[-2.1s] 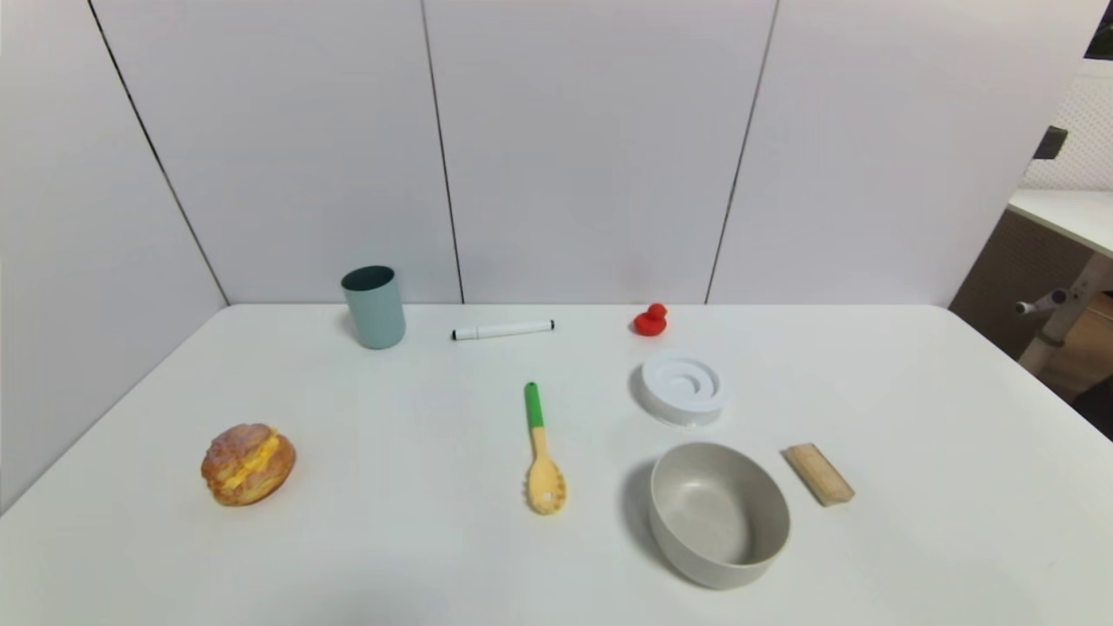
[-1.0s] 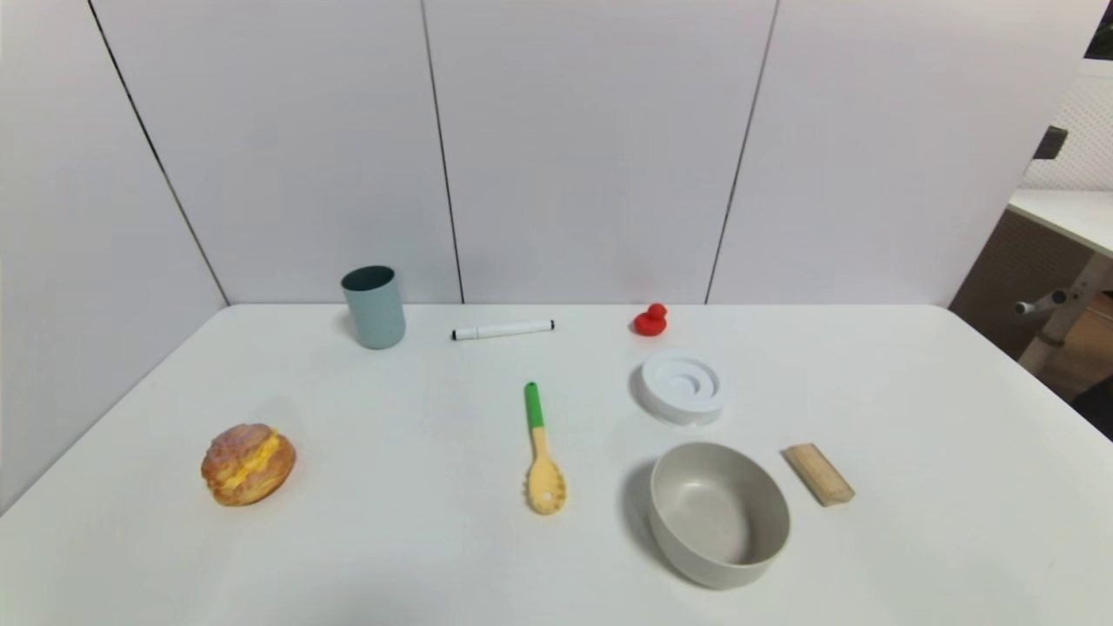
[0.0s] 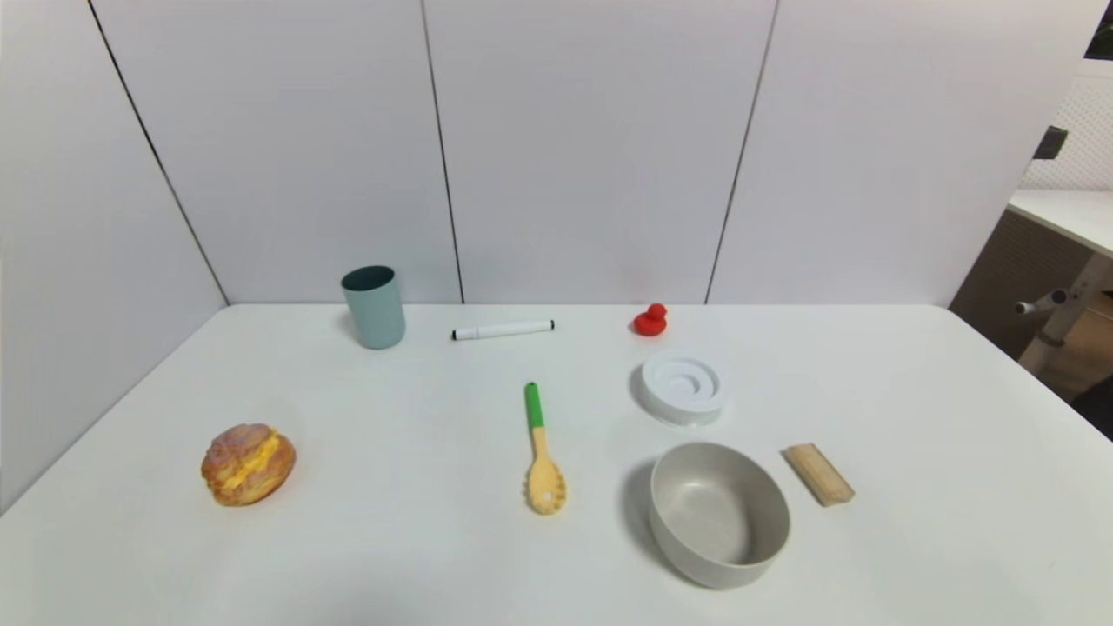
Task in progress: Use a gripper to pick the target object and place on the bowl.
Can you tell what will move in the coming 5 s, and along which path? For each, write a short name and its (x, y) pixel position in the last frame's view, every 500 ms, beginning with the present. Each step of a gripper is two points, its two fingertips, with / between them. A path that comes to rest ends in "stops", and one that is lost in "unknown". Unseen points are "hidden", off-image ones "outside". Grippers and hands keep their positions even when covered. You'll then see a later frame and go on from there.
robot's left gripper: outside outside outside/(18, 528) outside (48, 224)/(171, 231) (119, 363)/(227, 371) (164, 396)/(260, 398) (202, 437)/(288, 437) (203, 441)/(288, 439) (206, 451)/(290, 448) (209, 451)/(293, 448)

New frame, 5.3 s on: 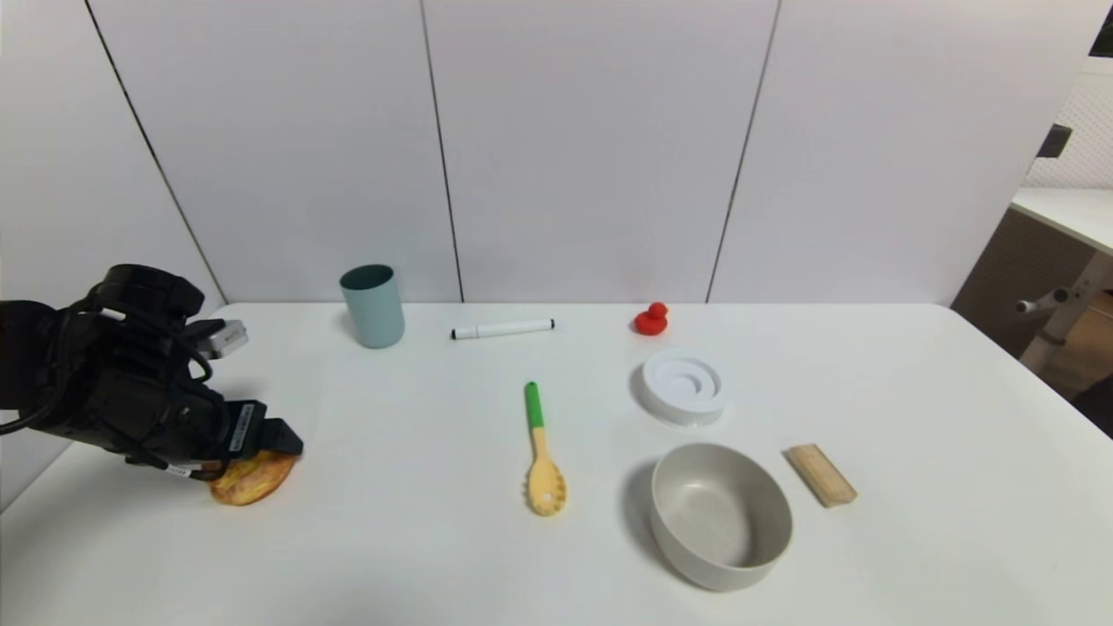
cream puff pastry: (250, 464) (250, 461) (249, 458) (305, 365) (468, 296) (635, 324) (726, 378) (718, 433) (712, 481) (712, 512) (713, 535)
gray bowl: (718, 515) (718, 515) (718, 515) (718, 515) (718, 515) (718, 515) (718, 515) (718, 515) (720, 517) (726, 527) (730, 534)
robot's left gripper: (210, 451)/(294, 447) (217, 463)/(289, 458) (238, 456)/(278, 454) (294, 362)/(332, 365) (462, 281)/(498, 295) (638, 312)/(679, 335) (716, 378)/(757, 406) (689, 444)/(728, 478) (695, 453)/(743, 494) (687, 433)/(763, 499) (689, 424)/(778, 501)

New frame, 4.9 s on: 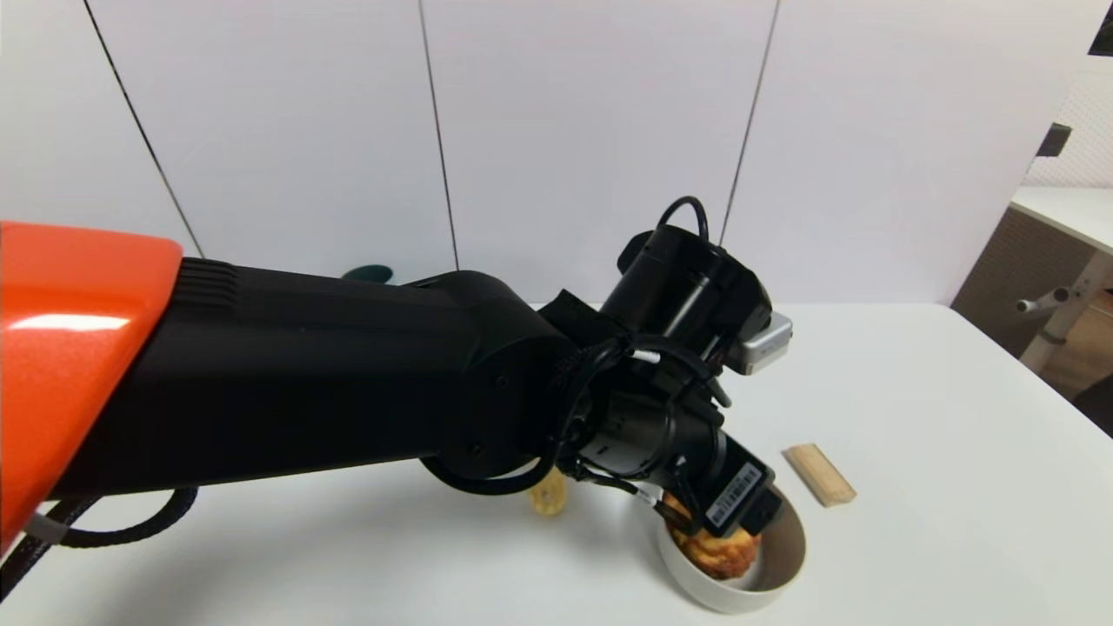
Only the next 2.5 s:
robot's left gripper: (687, 427)/(774, 501) (650, 344)/(750, 422) (284, 154)/(414, 199) (78, 294)/(200, 325) (9, 573)/(122, 603) outside

